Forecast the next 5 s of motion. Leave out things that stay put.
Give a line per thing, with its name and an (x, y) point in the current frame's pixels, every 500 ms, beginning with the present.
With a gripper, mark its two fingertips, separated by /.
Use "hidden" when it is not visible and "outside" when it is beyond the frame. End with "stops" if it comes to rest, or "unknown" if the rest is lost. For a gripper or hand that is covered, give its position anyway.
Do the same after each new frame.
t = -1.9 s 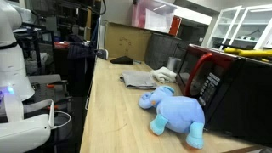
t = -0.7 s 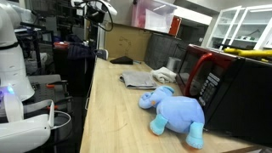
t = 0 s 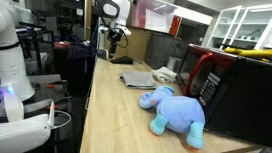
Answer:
gripper: (111, 58)/(110, 53) (128, 64)/(127, 59) (135, 65)/(133, 61) (136, 65)/(134, 61) (146, 77)/(144, 72) (150, 84)/(148, 78) (156, 87)/(152, 80) (153, 88)/(149, 80) (150, 84)/(147, 76) (150, 87)/(147, 78) (151, 87)/(148, 80)

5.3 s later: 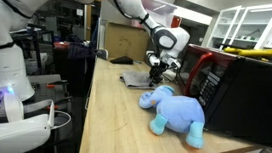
gripper: (151, 86)/(149, 82) (154, 85)/(154, 83) (157, 81)/(157, 81) (157, 84)/(156, 80) (154, 86)/(152, 82) (153, 85)/(152, 84) (155, 79)/(155, 78) (155, 72)/(155, 71) (153, 69)/(153, 68) (143, 58)/(142, 57) (130, 55)/(129, 54)

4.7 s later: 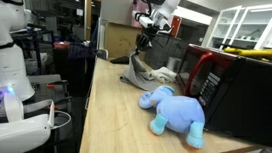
grey towel: (137, 76) (134, 75) (128, 76) (122, 84) (121, 88) stops
gripper: (136, 55)/(136, 54) (125, 55)/(124, 54) (117, 53)/(116, 51) (114, 54)/(110, 51) (118, 58)/(108, 47) (130, 76)/(123, 67) (137, 86)/(131, 77) (143, 87)/(137, 78) (138, 88)/(133, 80) (133, 87)/(132, 84) (133, 78)/(133, 77)

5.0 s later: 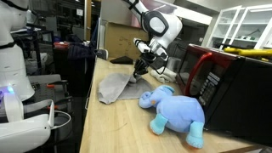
grey towel: (122, 88) (127, 80) (125, 74) (127, 71) (129, 70) stops
gripper: (133, 78)/(133, 77) (131, 67)/(131, 67) (128, 60)/(128, 60) (131, 59)/(132, 59) (135, 57)/(135, 56) (145, 60)/(145, 56) (148, 71)/(146, 65) (141, 75)/(139, 69) (134, 78)/(132, 73) (132, 74)/(131, 73) (130, 68)/(130, 68)

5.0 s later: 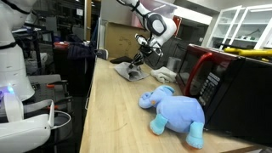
grey towel: (130, 71) (126, 68) (117, 68) (118, 63) (126, 53) (132, 47) (134, 51) (137, 58) (144, 61) (156, 62) (155, 66)
gripper: (130, 68)/(130, 68) (121, 56)/(121, 55) (111, 50)/(111, 50) (118, 39)/(118, 39) (131, 28)/(131, 28) (137, 19)/(137, 19) (140, 23)/(140, 23) (146, 37)/(146, 36) (158, 40)/(157, 40) (176, 38)/(176, 37) (163, 26)/(163, 26)

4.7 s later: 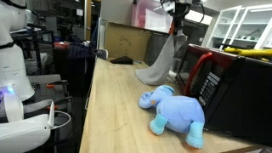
grey towel: (162, 63) (150, 68) (138, 73) (127, 77) stops
gripper: (175, 34)/(175, 34) (152, 17)/(151, 15) (137, 13)/(135, 3) (153, 40)/(147, 31) (152, 60)/(146, 52) (143, 78)/(137, 69) (133, 78)/(128, 69) (134, 78)/(129, 70) (138, 78)/(133, 70) (141, 81)/(135, 73) (141, 86)/(136, 78)

